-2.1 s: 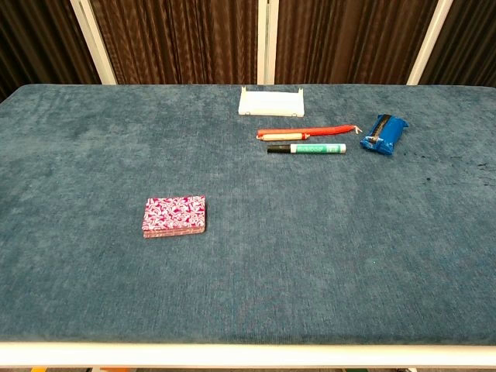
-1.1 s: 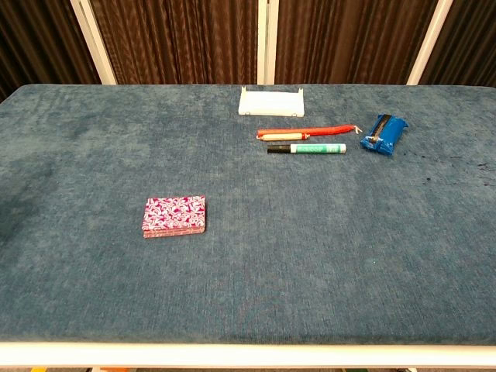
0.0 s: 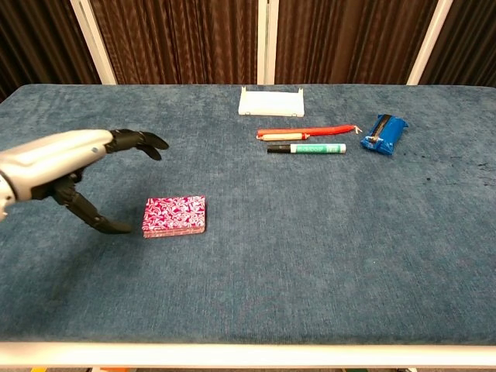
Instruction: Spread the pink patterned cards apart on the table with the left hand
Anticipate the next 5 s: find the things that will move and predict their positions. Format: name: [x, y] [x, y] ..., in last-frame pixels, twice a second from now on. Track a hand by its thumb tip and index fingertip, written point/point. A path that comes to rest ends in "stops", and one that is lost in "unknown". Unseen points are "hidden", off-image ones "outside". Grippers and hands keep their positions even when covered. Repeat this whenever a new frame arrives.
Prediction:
pink patterned card stack: [174, 213] [174, 213] [174, 213] [174, 213] [175, 211] [175, 209] [175, 209] [174, 209] [171, 203] [160, 187] [119, 170]
left robot hand: [130, 229]/[167, 146] [161, 238]/[191, 162] [170, 236]/[194, 168] [169, 233]/[191, 172] [170, 231]/[189, 174] [170, 228]/[186, 178] [170, 227]/[178, 190] [169, 227]/[169, 203] [166, 221]/[164, 198] [154, 203]/[150, 181] [112, 185]/[108, 165]

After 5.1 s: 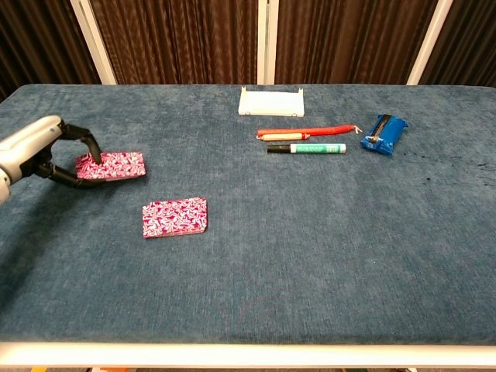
pink patterned card stack: [111, 167] [110, 177] stops
pink patterned card stack: [175, 217] [175, 217] [175, 217] [175, 217] [175, 217] [175, 217] [175, 215] [176, 214] [178, 213] [179, 207] [190, 190]
left robot hand: [104, 181]/[99, 162] [97, 197]/[93, 169] [106, 196]/[108, 131] [143, 218]/[156, 143] [164, 234]/[180, 161] [173, 235]/[187, 169] [173, 233]/[184, 177] [174, 232]/[183, 182] [177, 230]/[182, 187] [177, 224]/[179, 190] [188, 205]/[190, 174]

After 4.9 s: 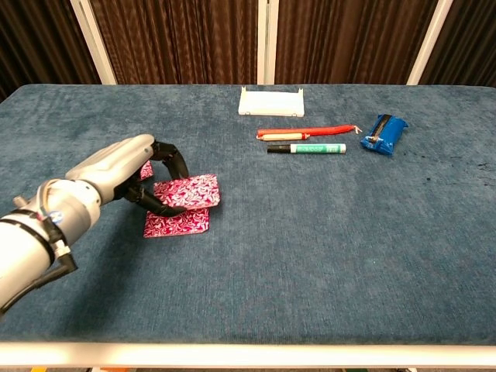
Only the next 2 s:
pink patterned card stack: [187, 194] [201, 174] [205, 172] stops
left robot hand: [185, 209]/[187, 177] [201, 188]/[201, 159] [203, 181]/[206, 141] [176, 161]/[179, 116] [73, 156]/[83, 98]

